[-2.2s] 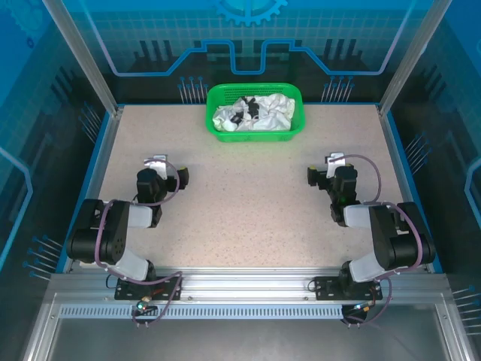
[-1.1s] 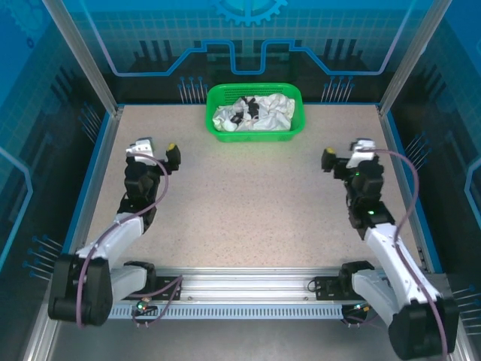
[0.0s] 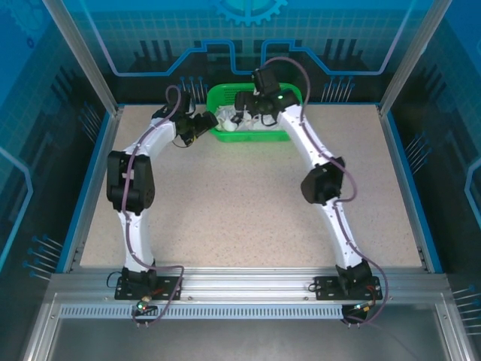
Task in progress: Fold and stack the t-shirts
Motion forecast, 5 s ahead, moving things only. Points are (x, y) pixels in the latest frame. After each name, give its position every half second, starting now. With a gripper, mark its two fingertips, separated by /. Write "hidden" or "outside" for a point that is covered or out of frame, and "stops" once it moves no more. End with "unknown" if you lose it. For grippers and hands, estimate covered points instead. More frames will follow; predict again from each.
green plastic basket: (255, 112) (256, 116) (249, 126) (209, 131) (129, 142) (127, 139) (124, 136) (121, 133) stops
white t-shirt with black print: (256, 114) (256, 118) (253, 122) (260, 112) (356, 158) (328, 161) (299, 165) (271, 168) (265, 172) stops
robot's left gripper: (197, 137)/(214, 125) (212, 136)/(217, 133) (207, 145)/(209, 143) (175, 161)/(176, 158) (130, 184)/(129, 181) (128, 185)/(126, 181) (135, 179)/(125, 155) (188, 173)/(195, 149) (231, 213)/(248, 204) (236, 211)/(247, 207) (232, 203)/(232, 203)
robot's right gripper: (240, 103)/(261, 105) (232, 127)/(245, 129) (232, 121)/(233, 121) (274, 68)/(274, 68) (337, 98)/(337, 98) (291, 135)/(291, 135) (276, 146)/(277, 146) (266, 135)/(275, 135) (286, 156)/(306, 160) (289, 193)/(307, 198) (294, 191)/(294, 191)

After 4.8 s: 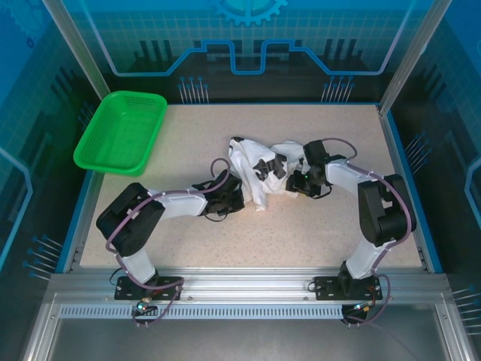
white t-shirt with black print: (265, 172) (262, 174) (256, 171) (252, 162) (271, 112) (250, 169) (249, 186) (249, 193) (249, 193) (249, 189) (256, 172)
robot's left gripper: (239, 204)/(239, 204) (217, 176)/(217, 176) (170, 132)/(170, 132) (161, 108)/(161, 108) (178, 64)/(178, 63) (153, 114)/(153, 113) (165, 142)/(179, 126) (192, 206)/(210, 194) (186, 221)/(205, 210) (188, 221)/(188, 220) (200, 203)/(200, 203)
robot's right gripper: (289, 189)/(298, 192) (299, 179)/(299, 179) (334, 145)/(334, 145) (350, 145)/(350, 145) (357, 102)/(357, 103) (339, 158)/(340, 159) (320, 167)/(334, 177) (294, 181)/(308, 186) (252, 159)/(265, 158) (266, 153)/(266, 153) (301, 134)/(301, 134)

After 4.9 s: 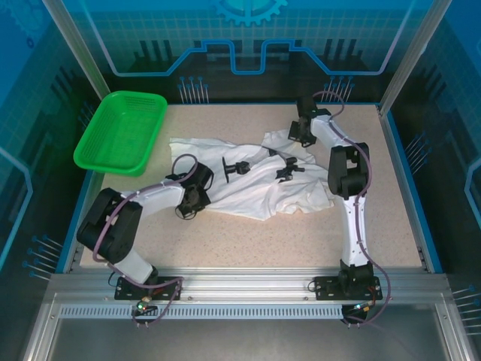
white t-shirt with black print: (253, 177) (263, 159) (263, 159) (263, 158) (264, 156) (263, 153) (263, 151) (263, 151) (263, 151) (263, 151) (262, 147)
robot's left gripper: (197, 207)/(197, 207) (201, 174)/(202, 173) (192, 177)/(204, 166) (208, 190)/(217, 181) (217, 162)/(217, 162) (223, 136)/(232, 131) (202, 155)/(208, 150) (213, 163)/(217, 160) (216, 158)/(219, 155) (218, 155)/(218, 155) (207, 136)/(207, 136)
robot's right gripper: (298, 139)/(298, 139) (315, 115)/(326, 122) (323, 139)/(339, 151) (311, 184)/(320, 191) (315, 184)/(315, 184) (314, 177)/(314, 178) (313, 177)/(313, 178) (311, 176)/(312, 176) (311, 176)/(311, 176) (311, 177)/(311, 177) (313, 168)/(313, 168)

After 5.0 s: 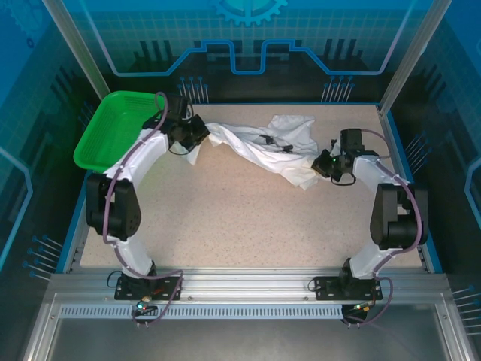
white t-shirt with black print: (262, 147) (256, 154) (254, 157) (254, 157) (254, 157) (254, 157) (254, 157) (255, 156) (254, 156) (252, 161) (251, 167)
robot's left gripper: (207, 136)/(207, 136) (205, 169)/(205, 169) (210, 178)/(221, 168) (212, 193)/(218, 188) (213, 199)/(219, 192) (211, 192)/(218, 187) (210, 184)/(216, 181) (216, 178)/(217, 178) (217, 177)/(217, 177) (215, 183)/(216, 182) (220, 206)/(222, 204)
robot's right gripper: (313, 168)/(313, 168) (315, 168)/(315, 168) (314, 174)/(314, 174) (313, 173)/(313, 173) (312, 173)/(312, 173) (311, 173)/(312, 173) (311, 173)/(311, 173) (311, 173)/(311, 173) (311, 173)/(311, 173) (312, 170)/(312, 170) (313, 182)/(313, 182)

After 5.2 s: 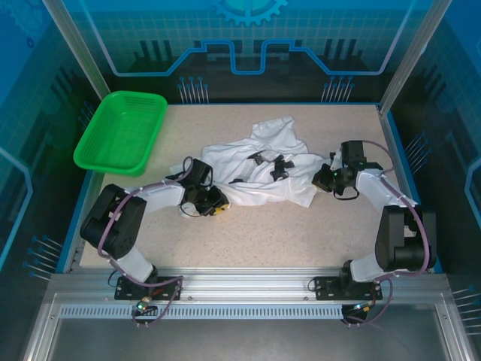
robot's left gripper: (223, 209)/(227, 206) (226, 211)/(233, 205) (228, 205)/(234, 201) (229, 203)/(230, 202) (226, 195)/(226, 195) (212, 189)/(212, 189) (193, 202)/(193, 201) (179, 204)/(179, 204) (183, 202)/(183, 202) (187, 201)/(187, 201) (188, 201)/(188, 201)
robot's right gripper: (313, 183)/(314, 183) (314, 183)/(314, 183) (314, 183)/(314, 183) (313, 183)/(314, 183) (313, 182)/(314, 182) (319, 179)/(319, 179) (304, 166)/(305, 166) (265, 172)/(279, 172) (291, 157)/(302, 162) (291, 162)/(300, 166) (292, 162)/(300, 166)

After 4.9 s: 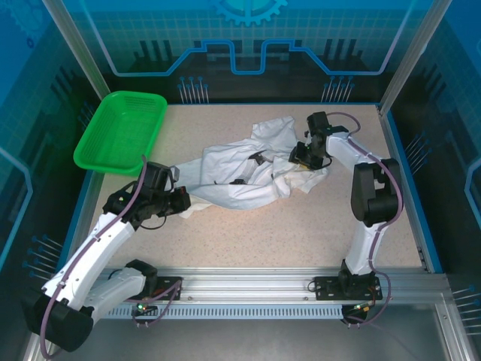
white t-shirt with black print: (252, 170) (252, 170) (253, 171) (256, 177) (260, 166) (272, 126) (262, 165) (260, 177) (260, 177) (253, 176) (255, 177)
robot's left gripper: (188, 201)/(188, 201) (188, 200)/(188, 200) (185, 201)/(185, 201) (190, 225)/(190, 225) (216, 166)/(216, 166) (200, 86)/(200, 86) (178, 221)/(183, 217) (177, 186)/(189, 176) (203, 170)/(213, 162) (194, 165)/(203, 158) (192, 167)/(206, 153)
robot's right gripper: (292, 162)/(301, 166) (295, 165)/(296, 166) (312, 154)/(312, 154) (335, 201)/(335, 201) (344, 162)/(344, 163) (373, 95)/(373, 95) (341, 210)/(341, 210) (332, 189)/(345, 199) (313, 164)/(327, 171) (323, 146)/(336, 154) (326, 141)/(342, 153)

